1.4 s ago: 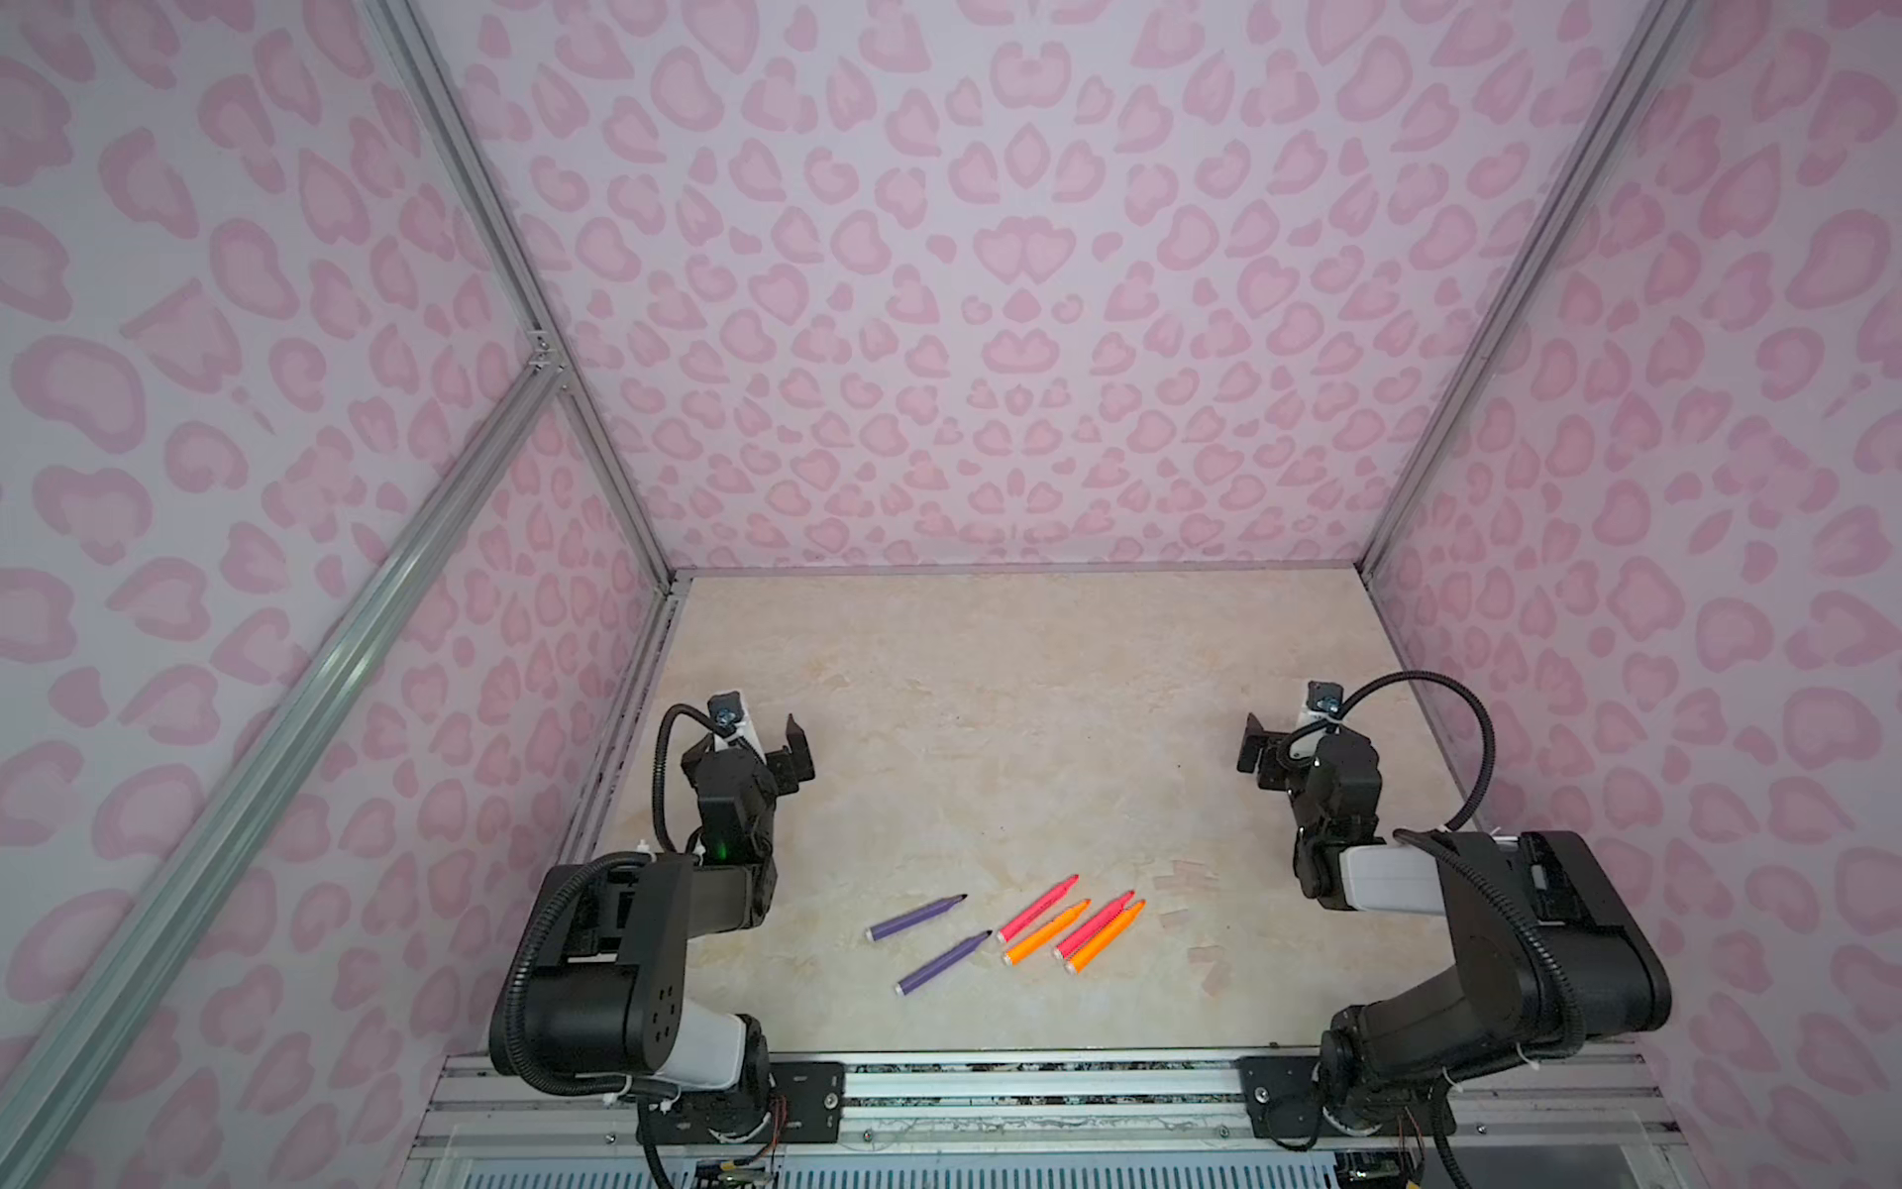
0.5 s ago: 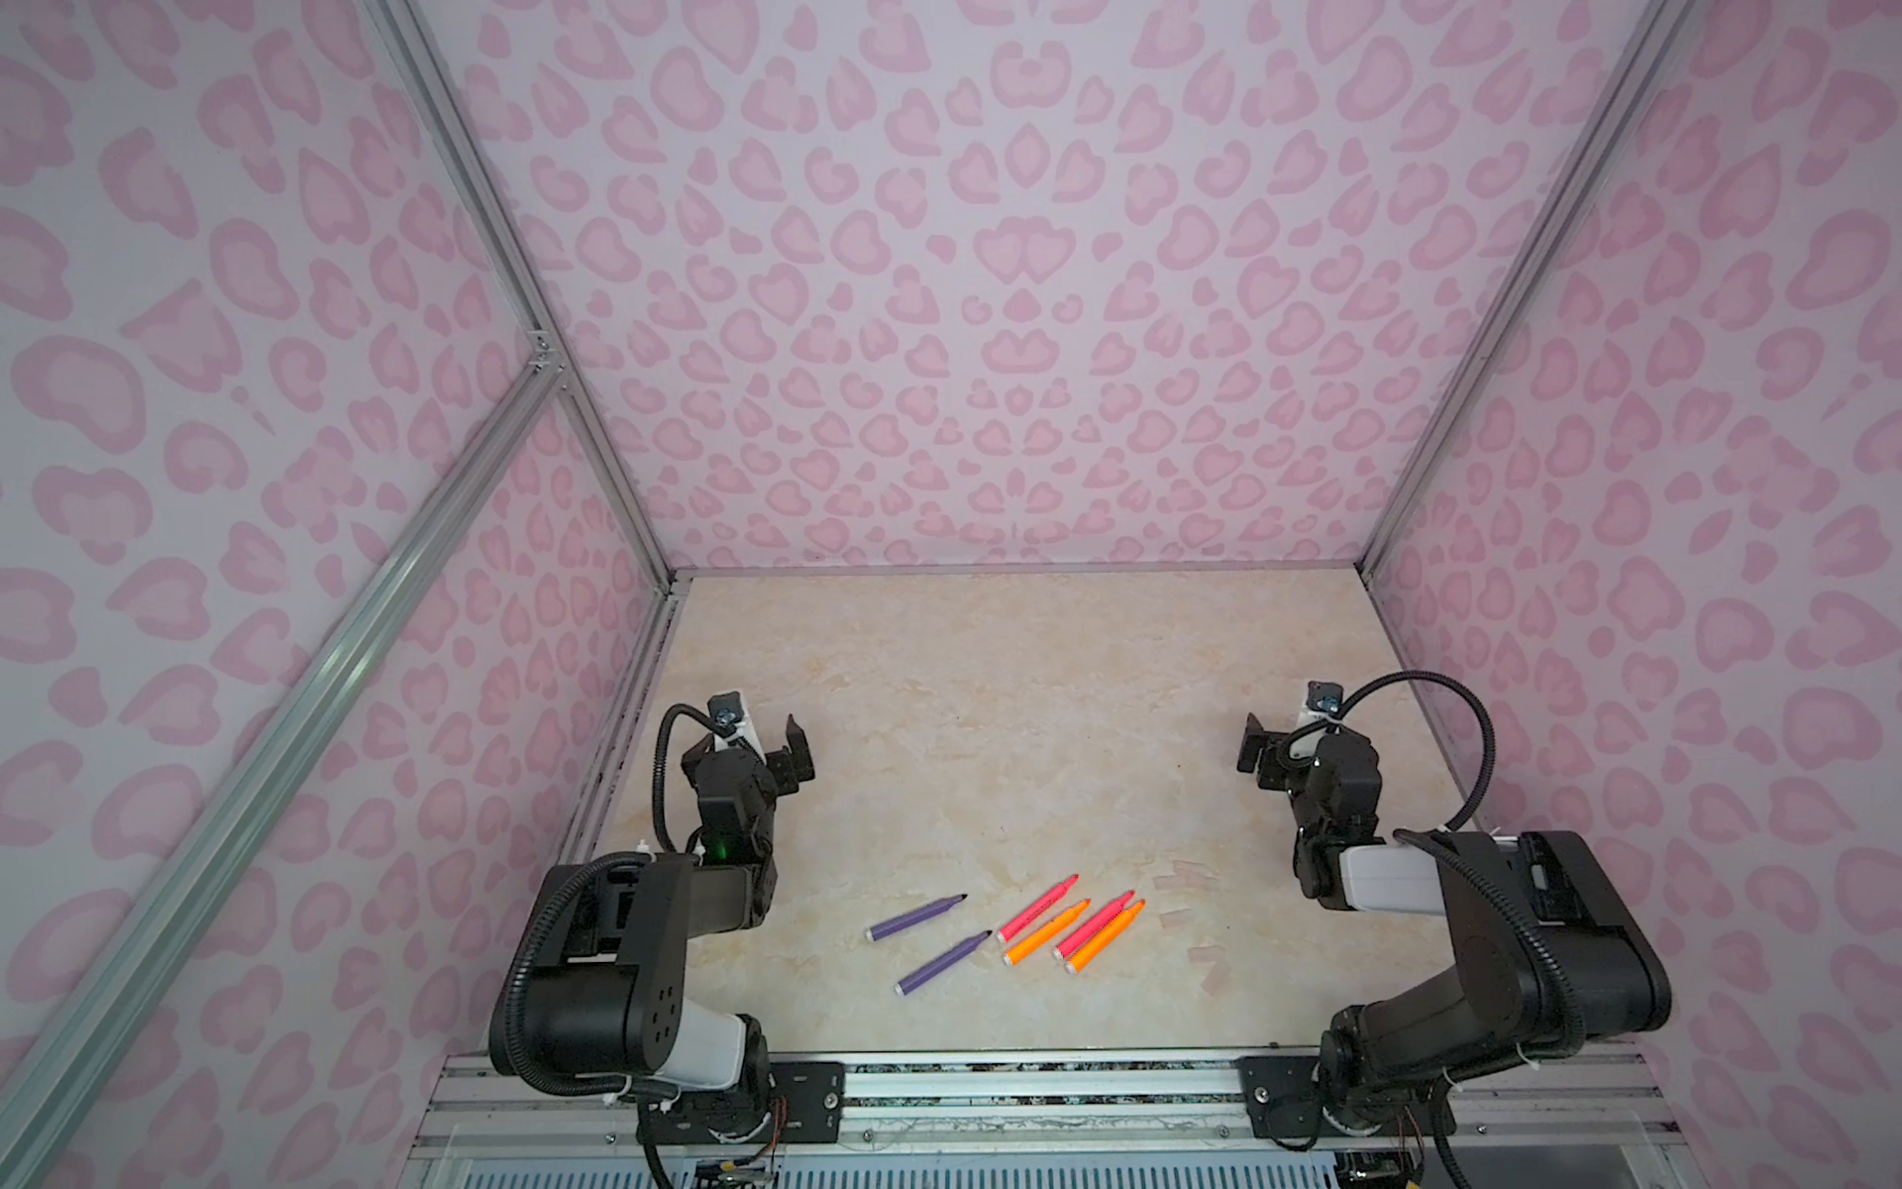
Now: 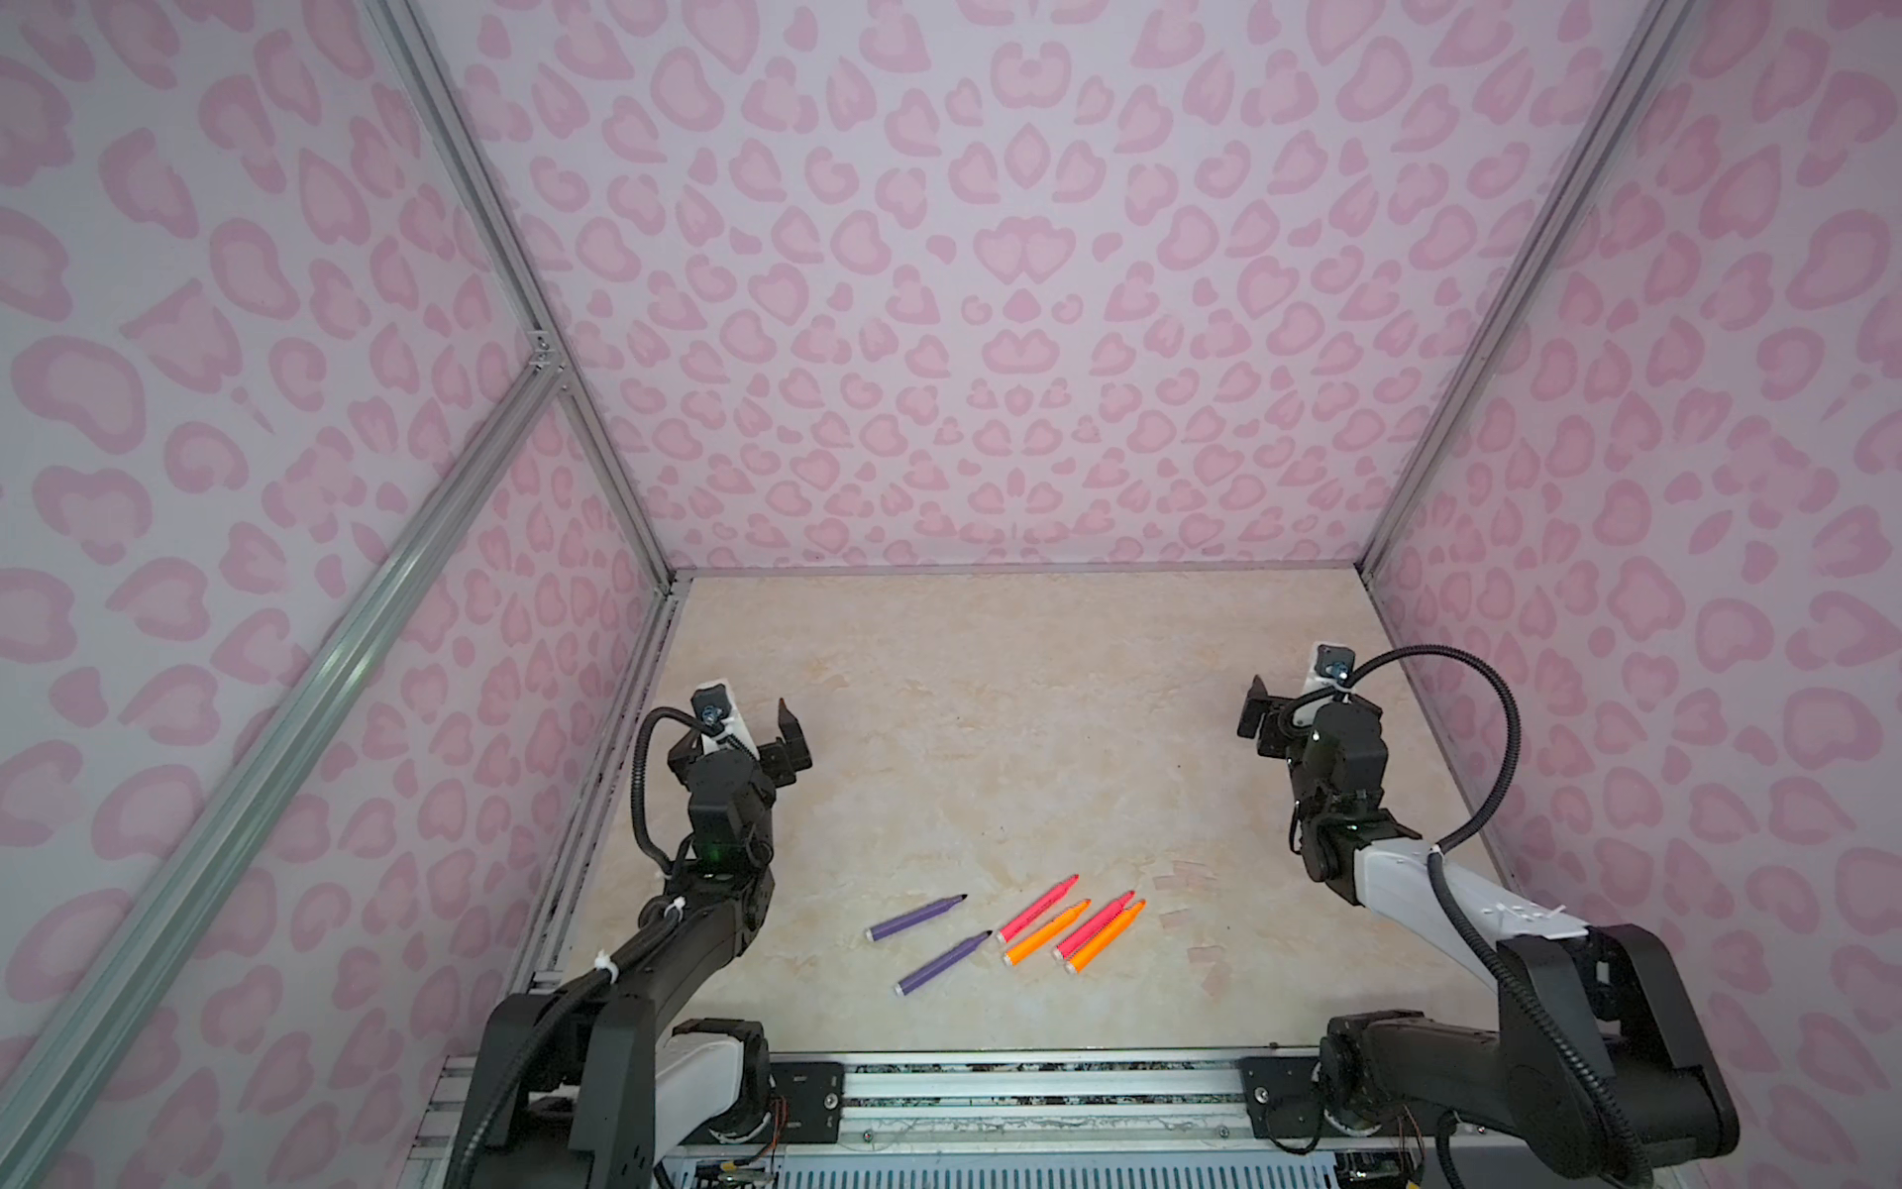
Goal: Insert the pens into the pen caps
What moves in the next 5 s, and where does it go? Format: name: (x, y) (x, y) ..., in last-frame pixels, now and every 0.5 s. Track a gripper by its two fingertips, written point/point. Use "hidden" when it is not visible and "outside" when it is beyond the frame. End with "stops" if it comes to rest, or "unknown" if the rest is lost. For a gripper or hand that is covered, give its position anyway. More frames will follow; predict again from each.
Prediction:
robot's left gripper: (705, 721)/(781, 703) (764, 710)/(838, 721) (734, 742)/(803, 729) (721, 801)/(782, 757) (821, 841)/(893, 823) (858, 879)/(925, 887) (872, 903)/(935, 919) (884, 906)/(918, 915) (891, 908)/(913, 914) (893, 908)/(912, 913) (908, 903)/(918, 906)
robot's right gripper: (1257, 680)/(1337, 690) (1251, 662)/(1315, 691) (1320, 690)/(1378, 734) (1342, 687)/(1384, 741) (1310, 680)/(1356, 724) (1293, 675)/(1339, 713) stops

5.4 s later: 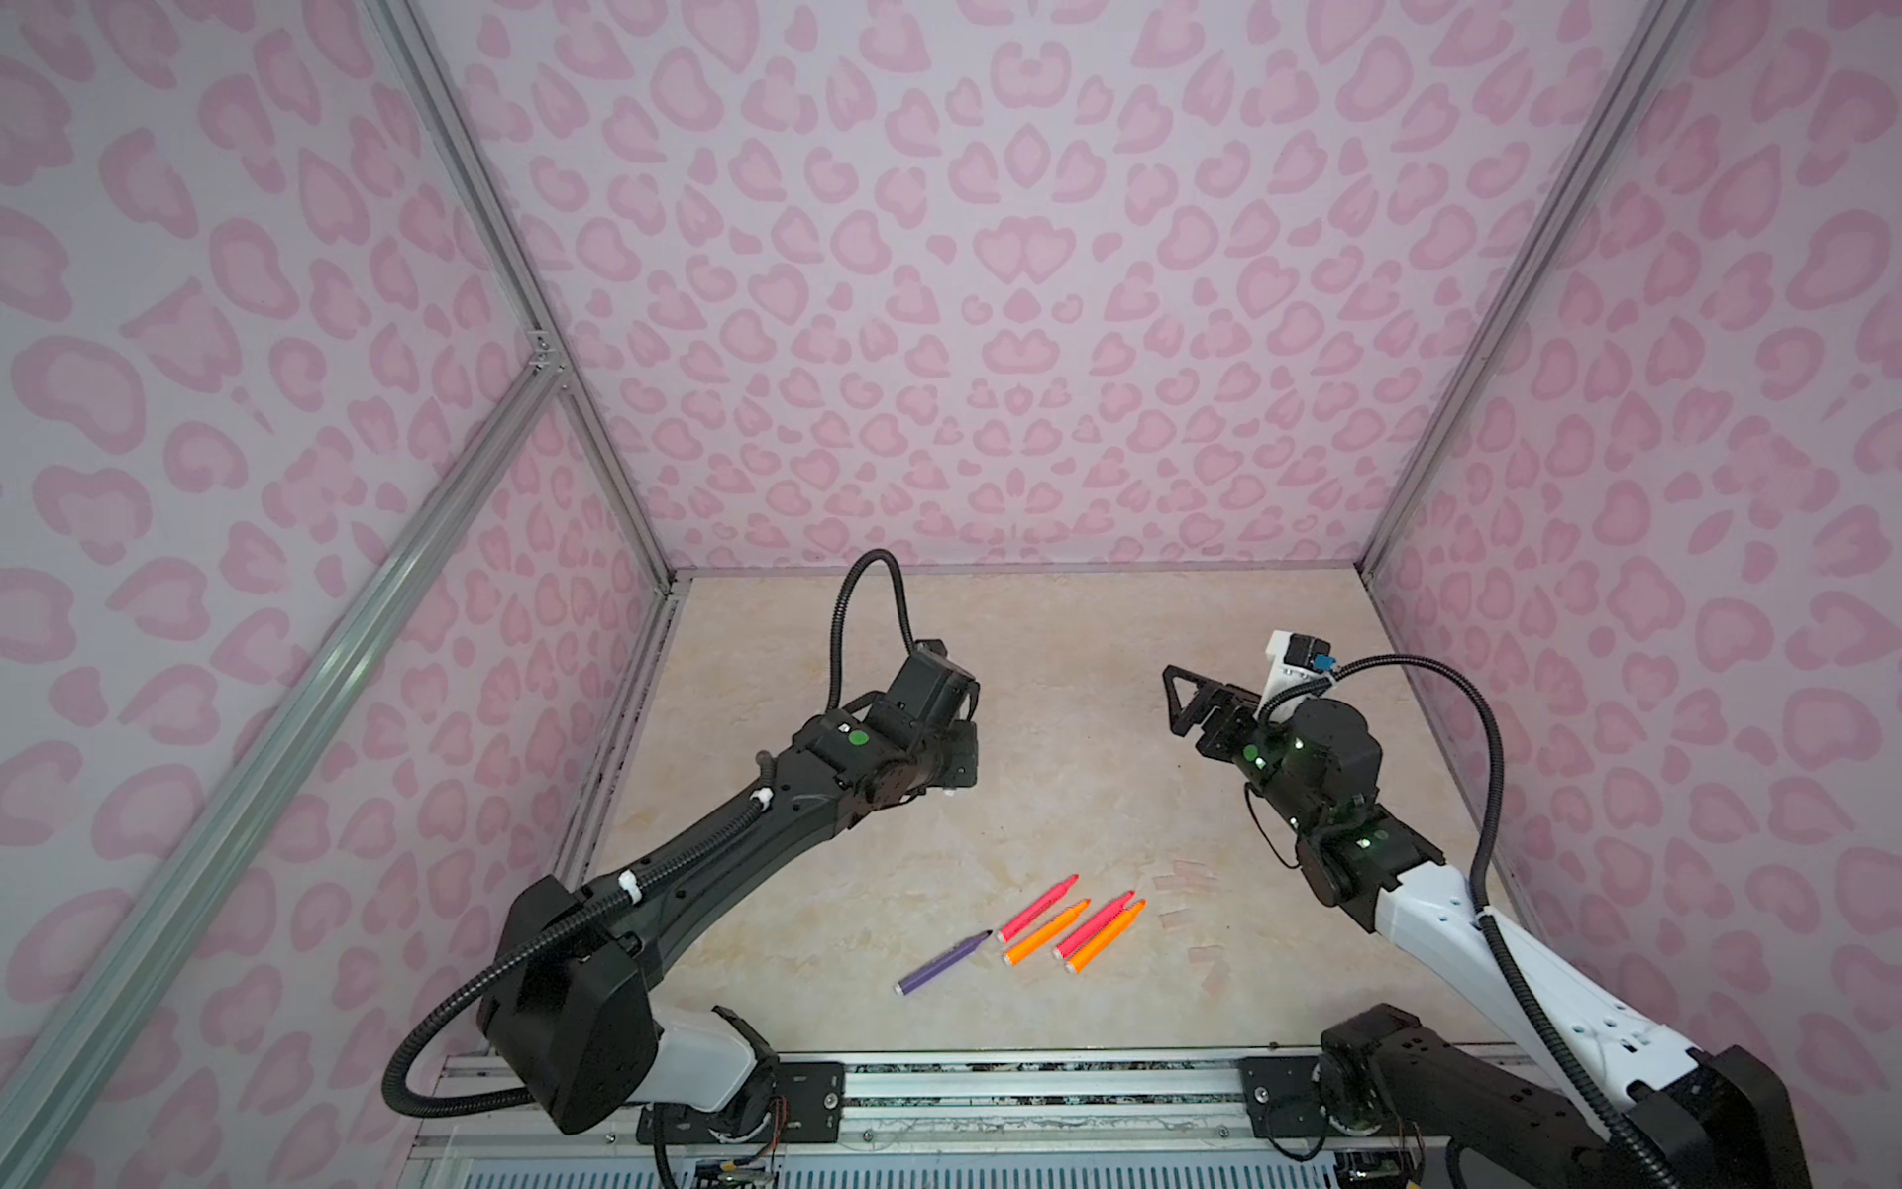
purple pen: hidden (981, 728) (988, 726) (997, 730) (1007, 735) (1018, 741) (1028, 746) (1020, 746) (984, 734) (937, 730) (912, 728)
robot's left gripper: (948, 749)/(958, 750) (963, 746)/(973, 747) (988, 744)/(996, 747) (992, 746)/(1001, 749) (996, 743)/(1005, 746) (1021, 757)/(1029, 761) (1021, 757)/(1029, 761) (1009, 759)/(1028, 768) (989, 752)/(998, 755) (920, 747)/(929, 748) (918, 741)/(927, 742)
robot's right gripper: (1170, 669)/(1224, 687) (1086, 684)/(1132, 696) (1046, 677)/(1087, 688) (1010, 685)/(1047, 692) (1007, 711)/(1044, 714) (1004, 712)/(1027, 714) (1015, 717)/(1017, 717) (998, 722)/(1003, 722) (1004, 715)/(1046, 718) (1135, 730)/(1172, 749) (1177, 868)/(1213, 880)

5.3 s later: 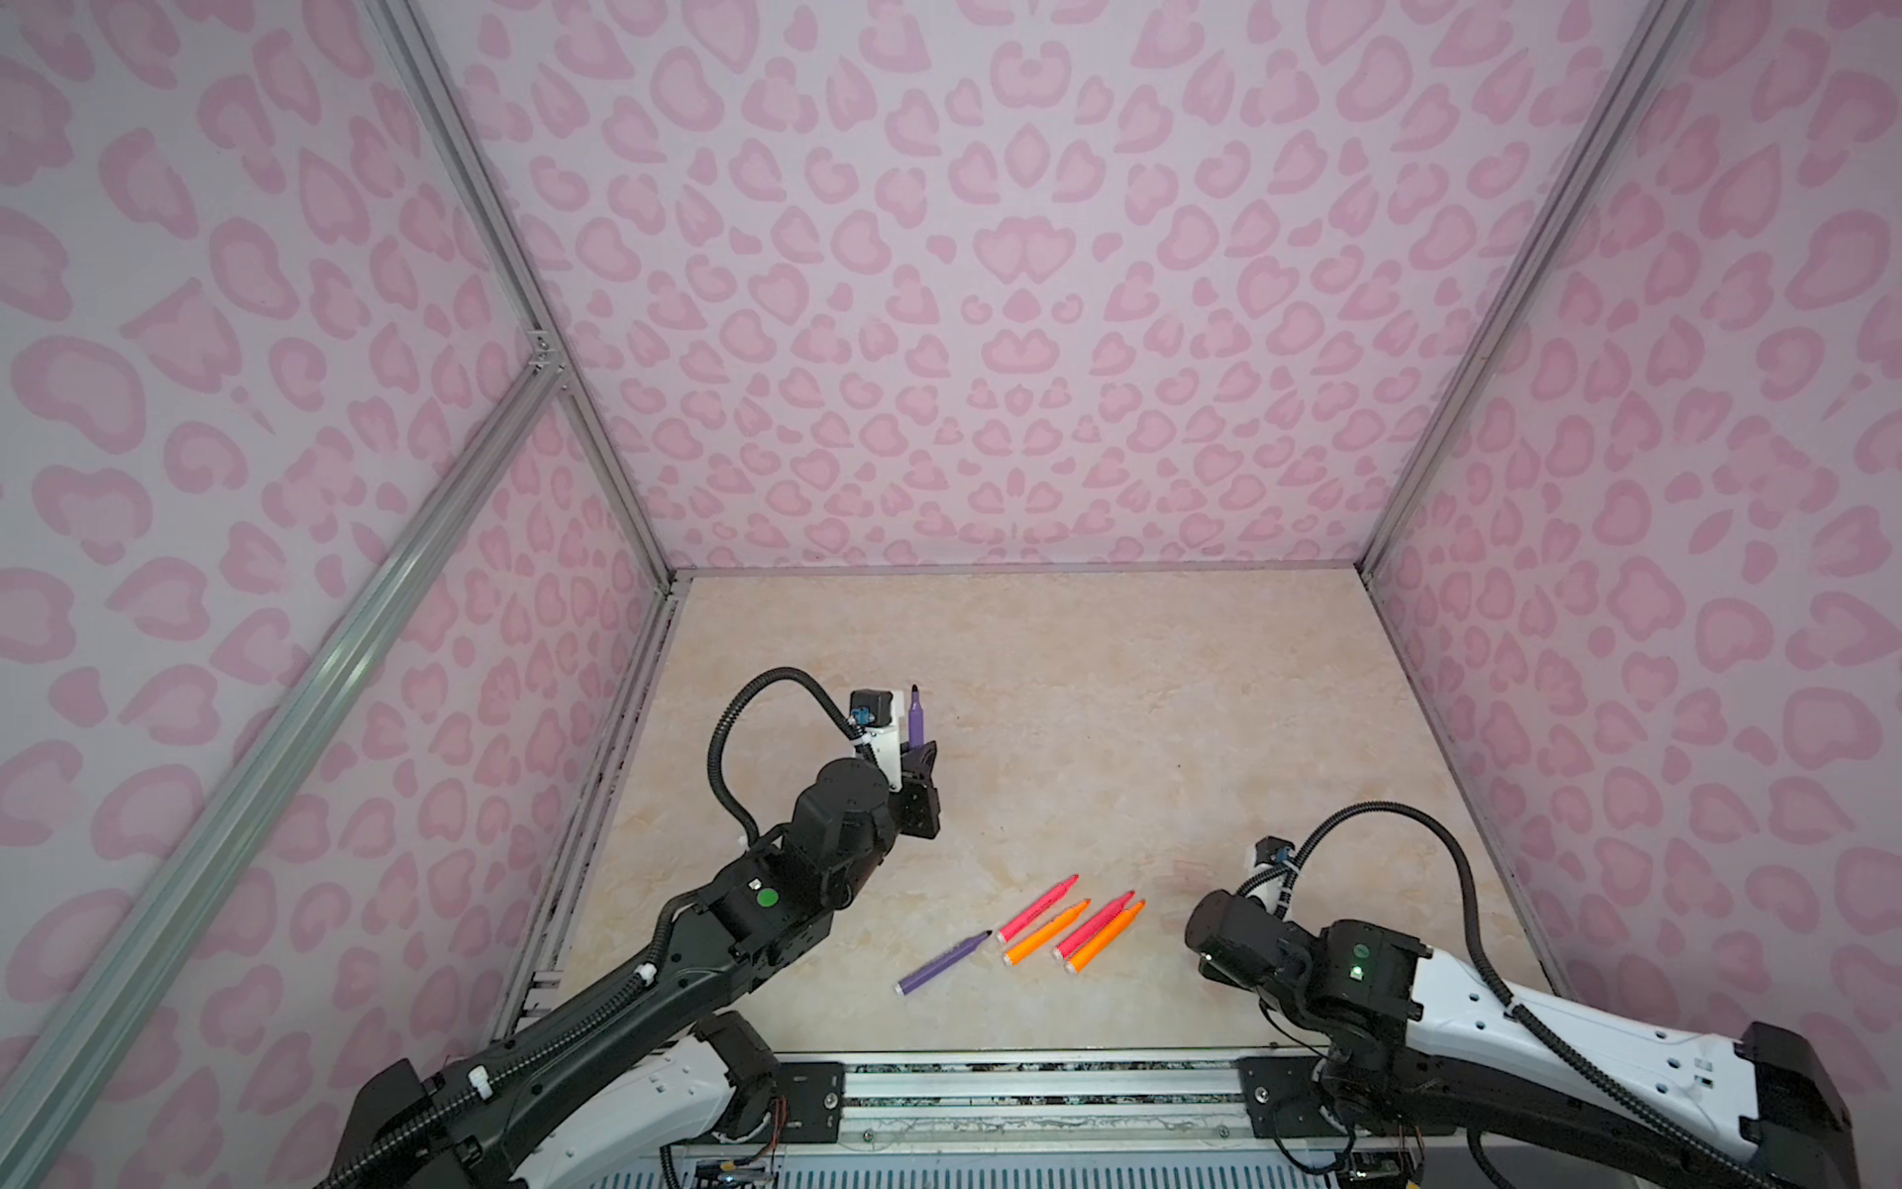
purple pen: (915, 728) (912, 725) (903, 722) (898, 722) (898, 722) (898, 722) (898, 722) (898, 723) (898, 728) (914, 746) (990, 764)
robot's left gripper: (923, 744)/(933, 745) (921, 739)/(931, 741) (913, 735)/(922, 737) (908, 735)/(917, 737) (908, 736)/(918, 737) (908, 736)/(918, 737) (908, 735)/(917, 737) (907, 735)/(917, 737) (902, 742)/(912, 744) (918, 762)/(927, 763) (995, 762)/(1003, 765)
robot's right gripper: (1204, 928)/(1236, 937) (1210, 961)/(1241, 969) (1202, 970)/(1231, 977) (1207, 966)/(1227, 970) (1204, 962)/(1226, 967) (1200, 966)/(1226, 972) (1207, 963)/(1223, 967) (1203, 967)/(1213, 969) (1157, 897)/(1166, 899) (1116, 730)/(1123, 733) (1143, 669)/(1149, 671)

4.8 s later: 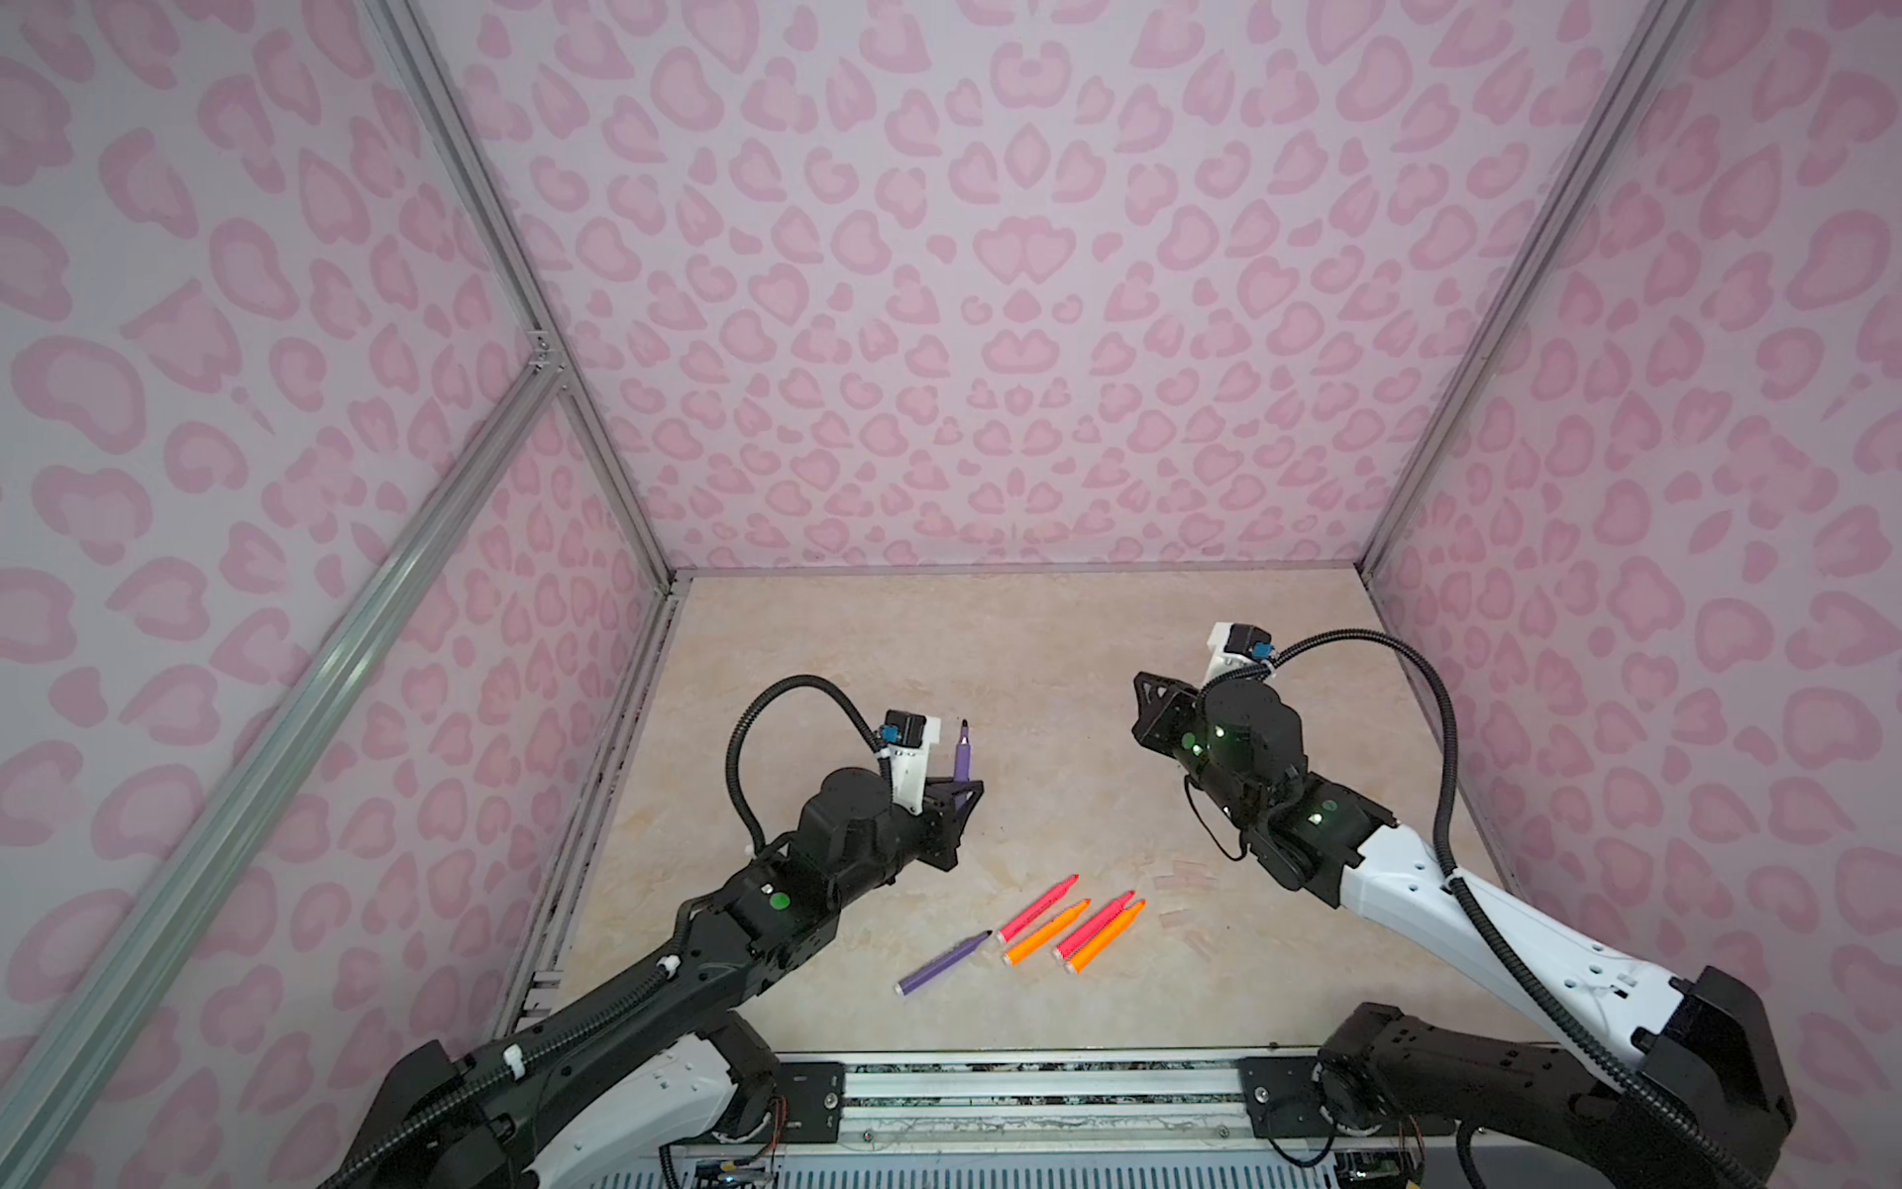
purple pen: (963, 764) (1032, 764) (1073, 773) (1074, 776) (1076, 779) (1073, 776) (1061, 776) (1053, 782) (1042, 778) stops
translucent pen cap: hidden (1132, 684) (1123, 690) (1106, 697) (1088, 704) (1088, 702) (1070, 710) (1068, 723) (1053, 728) (1040, 718) (1040, 705)
robot's left gripper: (973, 784)/(981, 787) (1033, 783)/(1040, 786) (1081, 799)/(1088, 803) (1087, 800)/(1093, 805) (1085, 802)/(1092, 806) (1081, 796)/(1087, 800) (1072, 793)/(1079, 797) (1053, 789)/(1060, 793) stops
robot's right gripper: (1139, 678)/(1146, 681) (1138, 660)/(1145, 662) (1123, 681)/(1128, 682) (1096, 692)/(1100, 692) (1085, 696)/(1090, 696) (1088, 694)/(1092, 694) (1069, 705)/(1074, 706) (1058, 711)/(1063, 711) (1053, 724)/(1067, 726) (1043, 695)/(1087, 699) (1033, 694)/(1062, 696)

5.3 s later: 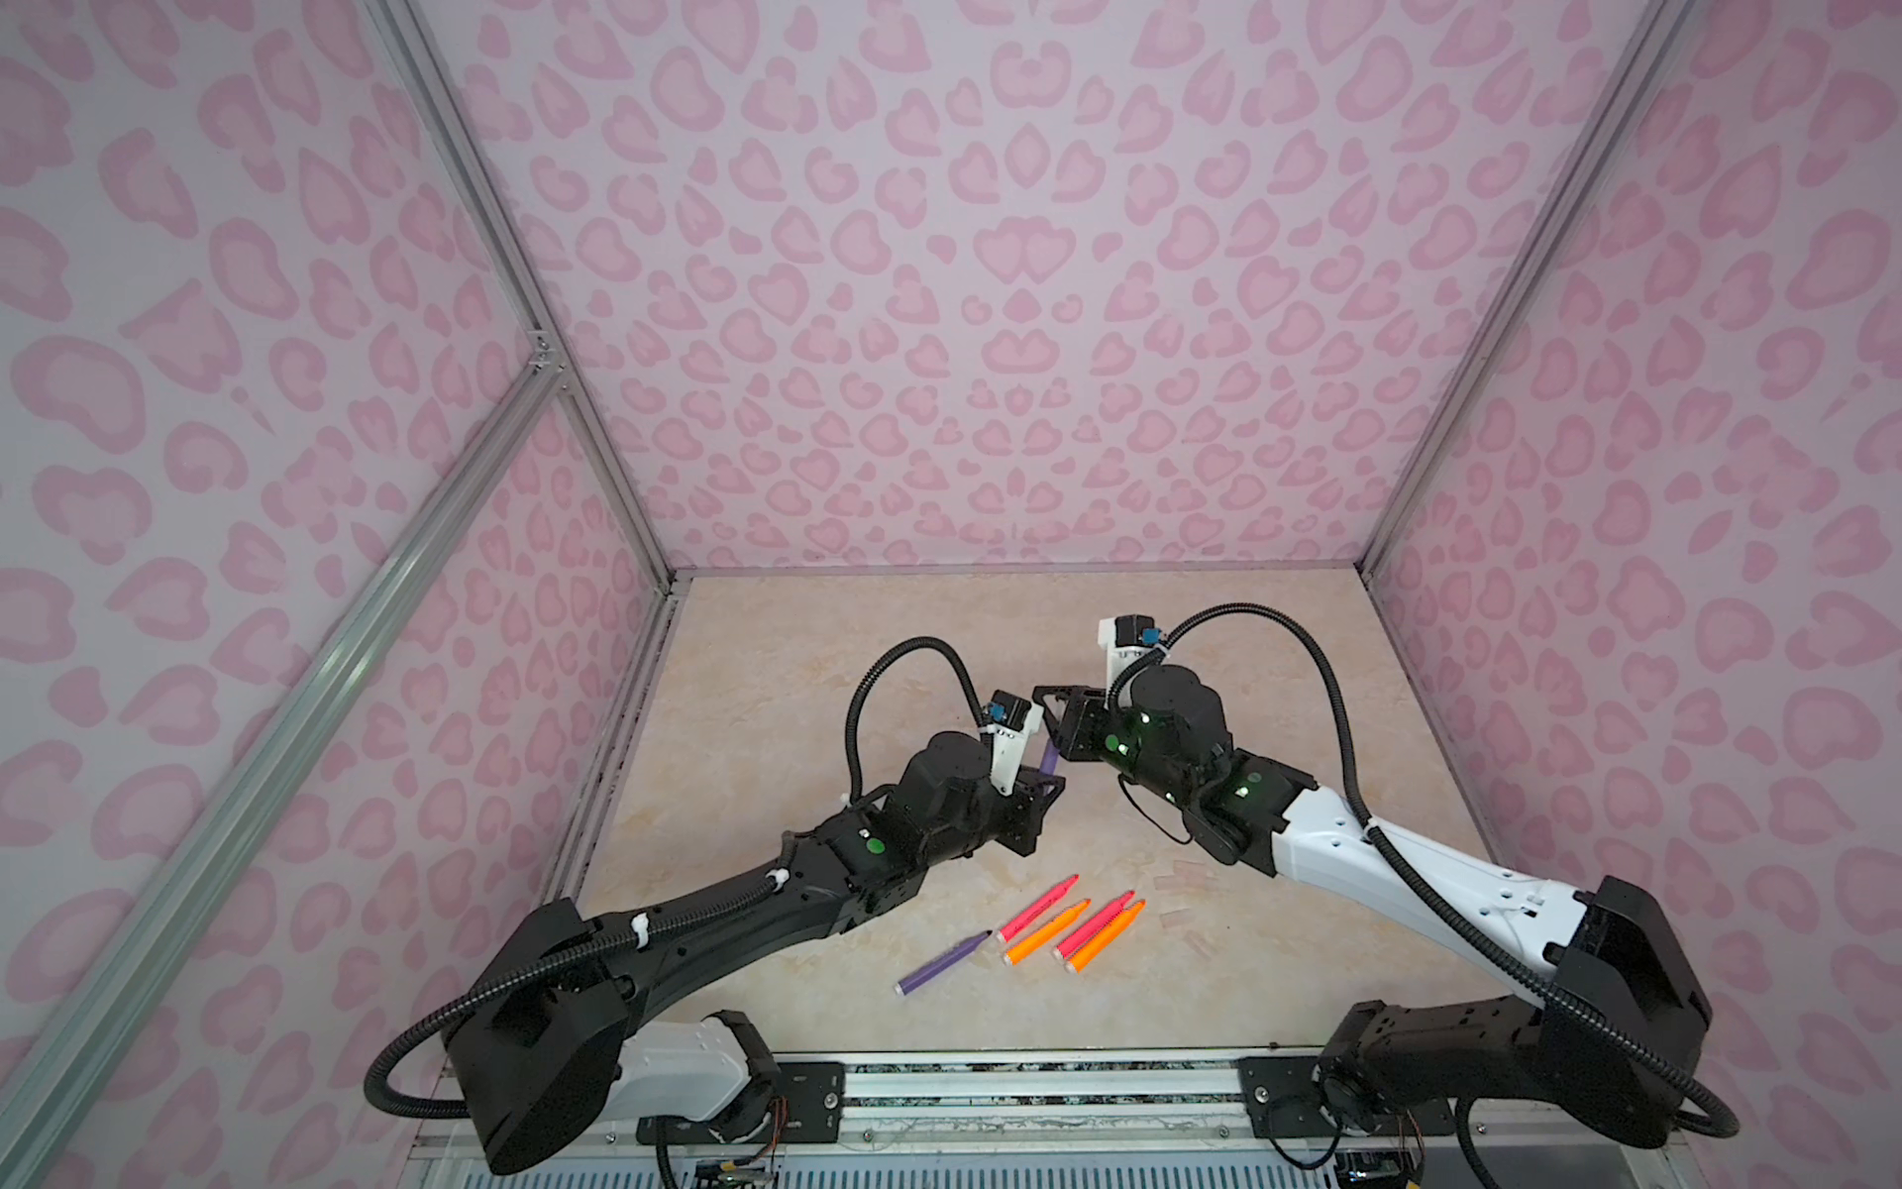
purple pen: (1046, 761) (1046, 758) (1037, 770) (1034, 773) (1048, 773) (1049, 769) (1046, 764) (1031, 764) (990, 761) (966, 768) (960, 776)
translucent pen cap: (1043, 702) (1049, 707) (1035, 715) (1029, 716) (1035, 712) (1041, 710) (1046, 710) (1034, 710) (994, 706) (974, 714) (969, 725)
robot's left gripper: (1054, 778)/(1062, 782) (1053, 778)/(1061, 781) (1041, 788)/(1048, 791) (1046, 786)/(1053, 790) (1058, 780)/(1064, 785) (1060, 783)/(1068, 787) (1054, 779)/(1062, 783) (1035, 774)/(1043, 779) (993, 771)/(1001, 775) (974, 778)/(982, 782) (956, 784)/(964, 788)
robot's right gripper: (1034, 692)/(1055, 694) (1037, 697)/(1046, 698) (1024, 710)/(1031, 710) (1022, 708)/(1029, 706) (1025, 710)/(1053, 706) (1041, 698)/(1066, 698) (1039, 697)/(1052, 697) (1032, 698)/(1035, 698) (989, 699)/(993, 698) (968, 713)/(972, 712) (961, 723)/(966, 722)

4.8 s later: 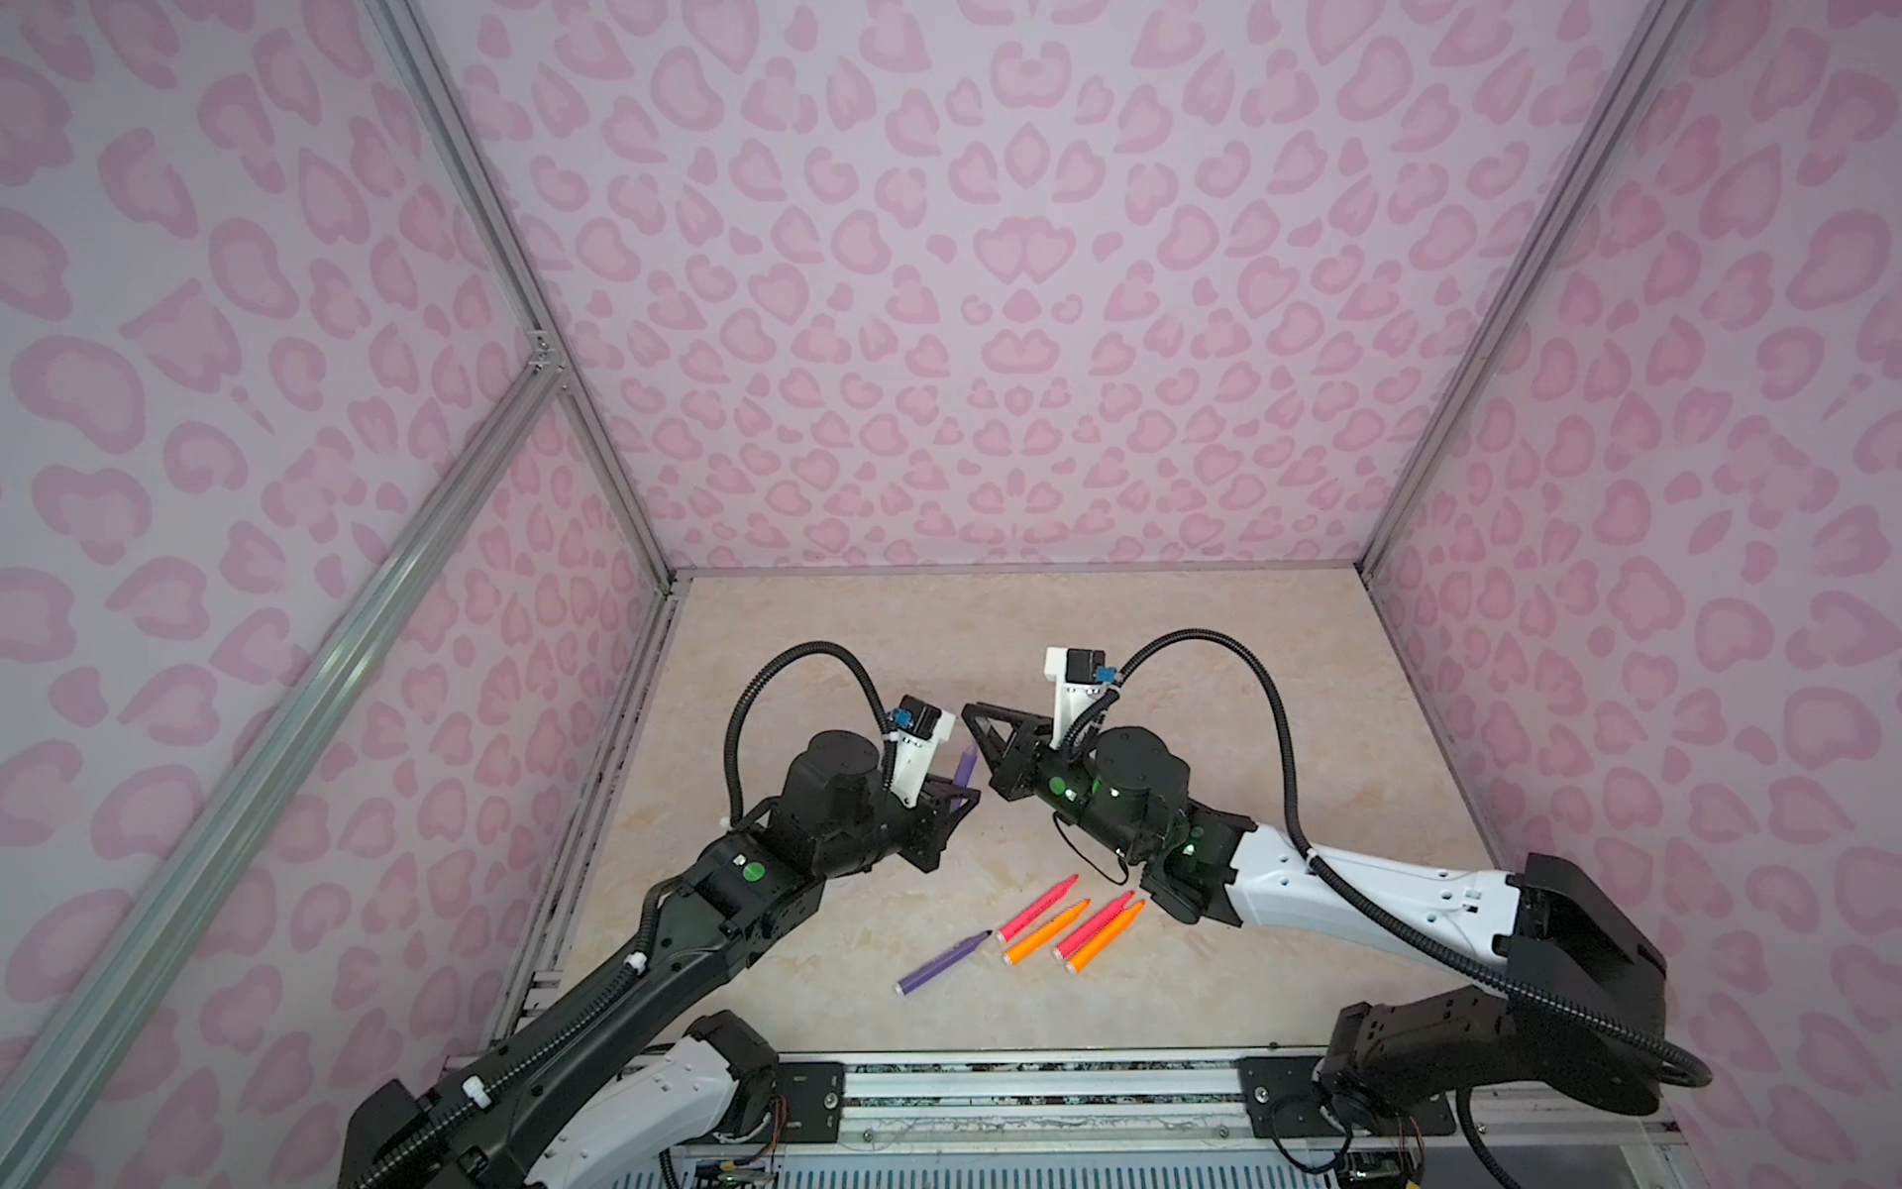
purple pen: (960, 776) hidden hidden hidden (860, 775) stops
translucent pen cap: (969, 725) hidden hidden hidden hidden hidden hidden (850, 746) stops
robot's left gripper: (960, 779)/(968, 784) (959, 787)/(967, 791) (881, 771)/(891, 769) (852, 785)/(861, 783) (858, 785)/(867, 782) (839, 790)/(876, 779) (858, 784)/(903, 779) (919, 907)/(966, 923) (918, 963)/(961, 987) (941, 961)/(956, 969) (936, 945)/(946, 949)
robot's right gripper: (964, 718)/(968, 717) (962, 724)/(968, 724) (1046, 712)/(1093, 713) (1069, 694)/(1115, 703) (1062, 697)/(1108, 705) (1069, 694)/(1115, 702) (1093, 689)/(1140, 698) (1134, 682)/(1183, 697) stops

